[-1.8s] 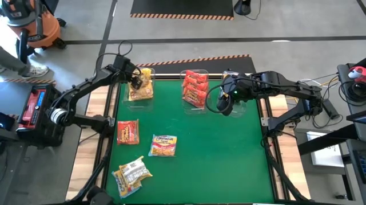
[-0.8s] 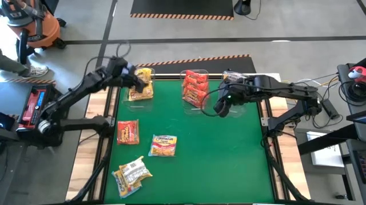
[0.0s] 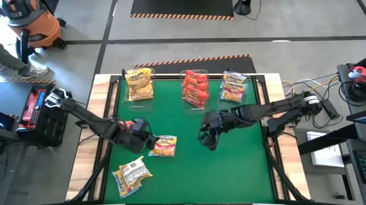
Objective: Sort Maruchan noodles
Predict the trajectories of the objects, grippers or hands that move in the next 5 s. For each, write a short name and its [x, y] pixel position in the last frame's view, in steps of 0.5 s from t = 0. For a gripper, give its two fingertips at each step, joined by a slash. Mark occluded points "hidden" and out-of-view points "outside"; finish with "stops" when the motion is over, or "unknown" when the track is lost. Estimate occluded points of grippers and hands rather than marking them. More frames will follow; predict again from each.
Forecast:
white and pink noodle packet: [163, 146] [166, 146] [169, 147] [184, 148] [189, 147] [190, 146] stops
robot's left gripper: [153, 134]/[159, 138] [155, 145]/[162, 150] [160, 149]/[167, 155] [179, 152]/[187, 158] [184, 144]/[192, 150] [174, 147]/[181, 154] [175, 144]/[180, 152] [166, 141]/[169, 150] [173, 138]/[177, 144] [178, 140]/[182, 144] [176, 139]/[182, 140]
robot's right gripper: [199, 137]/[201, 130] [198, 147]/[201, 142] [207, 155]/[209, 149] [214, 153]/[215, 146] [210, 139]/[213, 132] [203, 140]/[206, 137] [202, 138]/[205, 136] [196, 143]/[199, 142] [196, 142]/[199, 141] [198, 146]/[201, 145] [198, 146]/[201, 144]

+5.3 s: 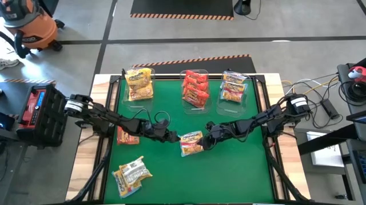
white and pink noodle packet: [192, 143] [192, 143] [192, 143] [192, 143] [191, 143] [191, 142] [192, 142] [192, 142] [193, 144] [197, 145] [202, 141]
robot's left gripper: [174, 139]/[180, 140] [178, 145]/[184, 145] [178, 146]/[185, 146] [181, 144]/[187, 143] [184, 142]/[189, 141] [185, 140]/[190, 140] [185, 140]/[190, 140] [187, 140]/[189, 140] [188, 141]/[190, 143] [194, 142]/[195, 144] [199, 138]/[200, 140]
robot's right gripper: [197, 143]/[200, 142] [197, 142]/[199, 140] [197, 142]/[200, 140] [196, 142]/[199, 140] [196, 142]/[199, 140] [195, 142]/[198, 140] [195, 141]/[197, 139] [195, 140]/[197, 138] [199, 139]/[200, 137] [208, 134]/[209, 130] [209, 136]/[209, 130]

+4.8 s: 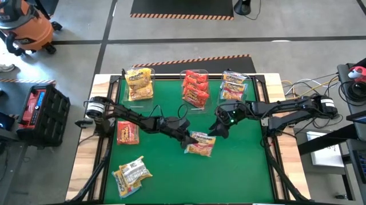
white and pink noodle packet: [201, 144] [205, 137] [207, 135] [207, 134] [211, 132] [215, 130] [219, 117] [222, 100] [224, 93] [225, 99] [230, 91]
robot's left gripper: [197, 140]/[198, 142] [202, 133]/[203, 136] [205, 130]/[205, 133] [205, 129]/[206, 132] [205, 126]/[207, 130] [206, 125]/[208, 129] [208, 124]/[209, 128] stops
robot's right gripper: [208, 135]/[209, 129] [209, 136]/[209, 130] [209, 136]/[209, 130] [210, 135]/[210, 132] [211, 136]/[211, 133] [215, 132]/[215, 129] [221, 118]/[221, 115] [224, 100]/[225, 97] [226, 98]/[226, 95] [228, 105]/[229, 102] [233, 91]/[235, 88]

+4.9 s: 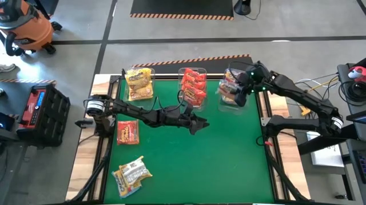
white and pink noodle packet: [229, 90] [232, 93] [231, 98] stops
red noodle packet: [128, 132] [128, 132] [128, 132] [128, 132] [128, 132] [128, 132] [128, 132] [128, 132] [128, 132] [133, 133] [143, 134]
robot's left gripper: [207, 121]/[209, 125] [207, 123]/[209, 127] [208, 126]/[210, 129] [210, 127]/[212, 131] [206, 134]/[209, 136] [193, 142]/[198, 145] [159, 132]/[166, 138] [133, 133]/[141, 135] [126, 135]/[134, 134] [127, 136]/[135, 135] [147, 137]/[152, 141]
robot's right gripper: [230, 93]/[232, 89] [237, 96]/[239, 92] [232, 101]/[234, 98] [233, 91]/[238, 85] [222, 96]/[223, 92] [217, 107]/[217, 101] [215, 107]/[216, 101] [213, 109]/[214, 104] [211, 110]/[212, 106] stops

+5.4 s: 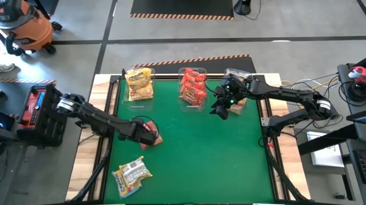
red noodle packet: [148, 135] [159, 138] [163, 140] [165, 140] [166, 140] [168, 138] [169, 136] [171, 135] [179, 136] [183, 136] [182, 135]
robot's left gripper: [138, 136]/[145, 136] [149, 137]/[155, 141] [159, 131]/[164, 137] [160, 139]/[167, 140] [160, 141]/[167, 142] [164, 132]/[166, 139] [170, 135]/[176, 138] [165, 135]/[172, 136] [178, 133]/[183, 138] [178, 144]/[184, 145] [169, 142]/[176, 140]
robot's right gripper: [210, 113]/[211, 108] [210, 113]/[211, 108] [210, 113]/[211, 108] [210, 113]/[211, 108] [210, 113]/[212, 108] [210, 113]/[211, 108] [210, 110]/[212, 105] [210, 110]/[212, 105] [210, 110]/[212, 105] [209, 116]/[211, 111] [203, 121]/[205, 116]

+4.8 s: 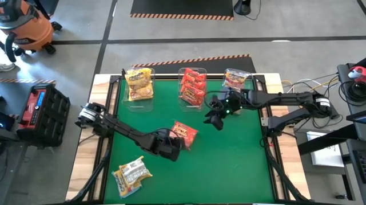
red noodle packet: [182, 135] [182, 135] [182, 136] [182, 136] [183, 136] [186, 136] [188, 136] stops
robot's left gripper: [174, 142]/[180, 141] [167, 142]/[173, 140] [165, 140]/[171, 138] [165, 139]/[171, 138] [165, 140]/[171, 138] [174, 139]/[180, 138] [177, 139]/[183, 139] [177, 137]/[183, 136] [176, 140]/[182, 139] stops
robot's right gripper: [204, 122]/[206, 116] [202, 122]/[204, 117] [203, 125]/[206, 121] [197, 134]/[200, 131] [193, 136]/[196, 133] [193, 136]/[196, 133] [194, 136]/[196, 133] [195, 134]/[197, 132] [196, 132]/[199, 129] stops

